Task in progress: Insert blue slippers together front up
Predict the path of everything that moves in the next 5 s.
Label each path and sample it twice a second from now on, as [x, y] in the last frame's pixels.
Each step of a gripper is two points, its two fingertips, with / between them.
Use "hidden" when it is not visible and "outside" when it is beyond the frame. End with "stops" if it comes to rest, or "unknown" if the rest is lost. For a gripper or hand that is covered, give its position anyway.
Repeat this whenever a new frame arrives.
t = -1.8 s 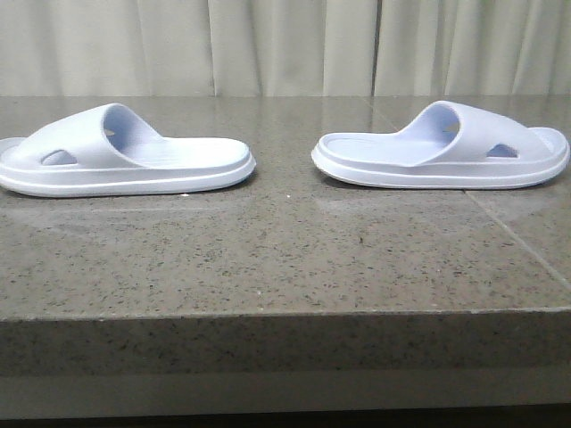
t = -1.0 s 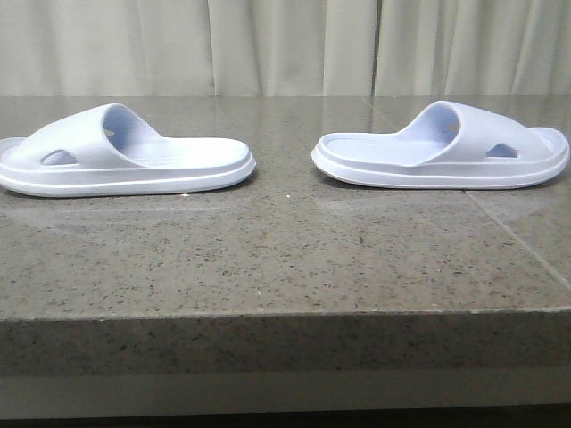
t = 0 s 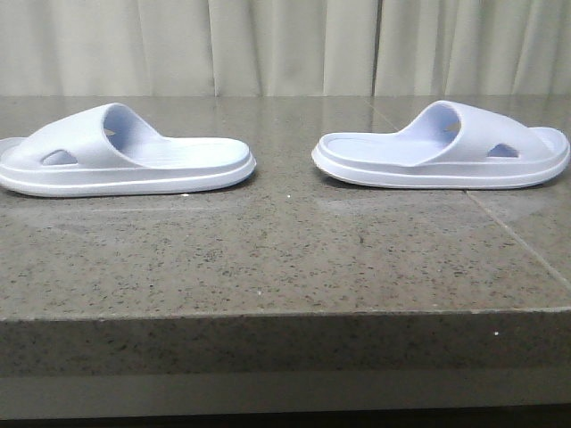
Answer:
pale blue slipper: [122, 156] [122, 156] [122, 156] [122, 156] [122, 156] [123, 156] [132, 154] [138, 154] [139, 142] [153, 171] [152, 169]
robot's left gripper: outside outside outside outside outside outside/[14, 138] [28, 173]/[54, 158] [45, 165]/[50, 161] [28, 66]/[33, 61] [12, 116]/[17, 110] [11, 116]/[16, 109]

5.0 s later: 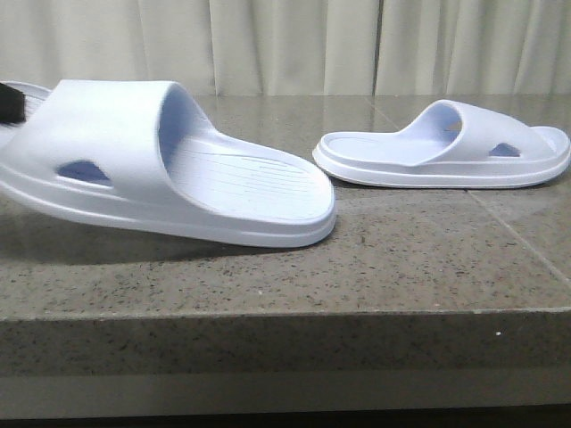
pale blue slipper: [152, 169] [152, 169] [152, 169] [154, 167] [164, 131] [189, 148] [216, 181] [221, 194] [218, 194] [225, 194] [233, 184]
pale blue slipper: [442, 151] [441, 150] [441, 150] [436, 150] [493, 78] [449, 87] [378, 120] [319, 146] [300, 155] [317, 152] [332, 144]
robot's left gripper: [11, 116]/[16, 109] [11, 116]/[16, 109] [11, 116]/[16, 109] [11, 115]/[16, 108] [22, 85]/[26, 78] [96, 173]/[101, 166] [102, 190]/[107, 184] [99, 190]/[104, 184] [96, 191]/[101, 186] [103, 186]/[108, 180] [104, 179]/[109, 174]
robot's right gripper: outside outside [510, 153]/[541, 178] [495, 172]/[503, 179] outside outside [478, 98]/[486, 107] [369, 152]/[378, 160] [363, 172]/[373, 179] [410, 142]/[452, 175] [502, 85]/[557, 130]

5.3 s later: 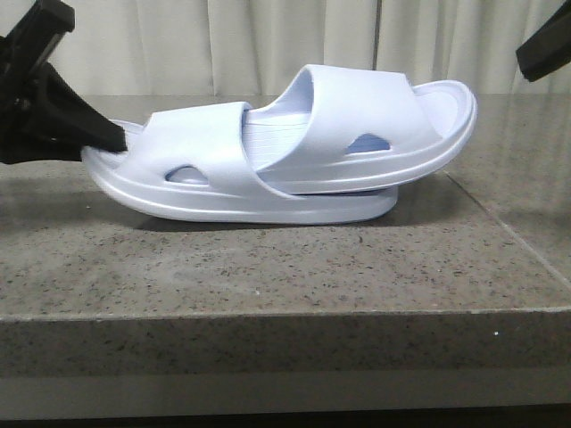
pale blue slipper: [237, 170] [254, 180] stops
robot's left gripper: [120, 151]/[124, 145] [129, 179]/[146, 160] [45, 169]/[89, 137] outside outside outside outside outside outside outside outside
robot's right gripper: [501, 85]/[557, 130] [501, 85]/[557, 130] [554, 70]/outside outside outside outside outside stops

